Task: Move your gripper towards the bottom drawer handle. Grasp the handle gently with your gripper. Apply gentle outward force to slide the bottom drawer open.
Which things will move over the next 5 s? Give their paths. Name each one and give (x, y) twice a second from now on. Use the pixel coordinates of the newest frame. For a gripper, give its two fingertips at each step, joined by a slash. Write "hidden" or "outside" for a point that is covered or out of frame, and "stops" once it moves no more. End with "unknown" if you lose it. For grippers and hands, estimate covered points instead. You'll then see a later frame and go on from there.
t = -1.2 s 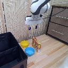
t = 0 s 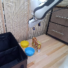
gripper: (39, 26)/(35, 29) (41, 24)/(37, 28) (45, 22)/(41, 27) (49, 22)/(46, 27) (53, 25)/(50, 30) (56, 27)/(54, 32) (58, 29)/(56, 35) (57, 29)/(55, 33) (58, 29)/(56, 33) (58, 30)/(56, 34) (56, 31)/(56, 32)

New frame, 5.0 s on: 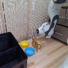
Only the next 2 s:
brown fabric drawer: (58, 33) (57, 34) (57, 34) (56, 34) (56, 34)
gripper: (56, 31)/(56, 32) (52, 33)/(52, 34) (49, 35)/(48, 36) (48, 33)/(46, 37) (46, 29)/(45, 35)

